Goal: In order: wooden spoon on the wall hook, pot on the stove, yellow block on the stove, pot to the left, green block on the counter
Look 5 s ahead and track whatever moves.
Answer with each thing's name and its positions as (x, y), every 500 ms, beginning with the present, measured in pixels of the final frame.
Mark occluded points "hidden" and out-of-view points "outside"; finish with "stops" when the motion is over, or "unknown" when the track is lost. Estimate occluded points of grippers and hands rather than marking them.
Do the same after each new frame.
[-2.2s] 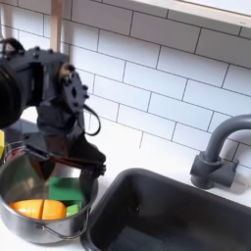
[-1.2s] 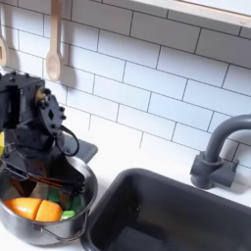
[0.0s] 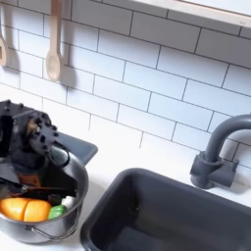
steel pot: (37, 193) (39, 189) (39, 188) (39, 188) (39, 188) (39, 188) (38, 189) (38, 186) (38, 184) stops
orange toy carrot: (31, 210) (33, 199) (33, 197) (33, 197) (32, 198) (31, 199) (30, 200) (30, 196) (31, 193) stops
green block: hidden (47, 180) (47, 180) (47, 180) (45, 183) (43, 186) (41, 187) (45, 183) (49, 180) (47, 180) (43, 181)
gripper: (49, 202) (54, 171) (59, 158) (55, 169) (52, 187) (51, 196) (50, 193) (50, 182) (55, 172) (56, 182) (51, 195)

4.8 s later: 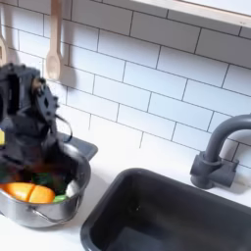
steel pot: (40, 184) (38, 185) (39, 182) (41, 173) (37, 156) (19, 139) (10, 124) (6, 118) (1, 110) hidden hidden
orange toy carrot: (32, 194) (29, 195) (30, 195) (32, 190) (29, 172) (12, 156) (3, 140) (2, 133) hidden hidden hidden
green block: (45, 180) (40, 183) hidden hidden hidden hidden hidden hidden hidden hidden hidden
yellow block: (1, 140) (1, 140) (1, 139) (1, 136) hidden hidden hidden hidden (1, 130) (3, 131) (6, 128)
gripper: (52, 188) (50, 193) (50, 187) (52, 176) (57, 155) (27, 139) outside outside outside outside outside

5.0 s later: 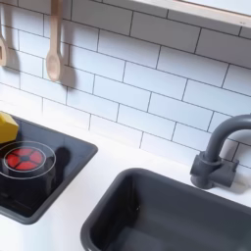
steel pot: hidden (2, 127) (2, 129) (3, 134) (4, 138) (5, 142) (5, 143) (5, 143) (5, 143) (4, 143) (2, 140)
yellow block: (6, 128) (12, 126) stops

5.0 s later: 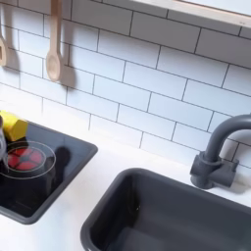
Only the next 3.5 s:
green block: hidden hidden hidden hidden (21, 115) (50, 160) (53, 175) (51, 181)
gripper: outside outside outside outside (29, 116) (72, 159) (63, 187) (59, 180)

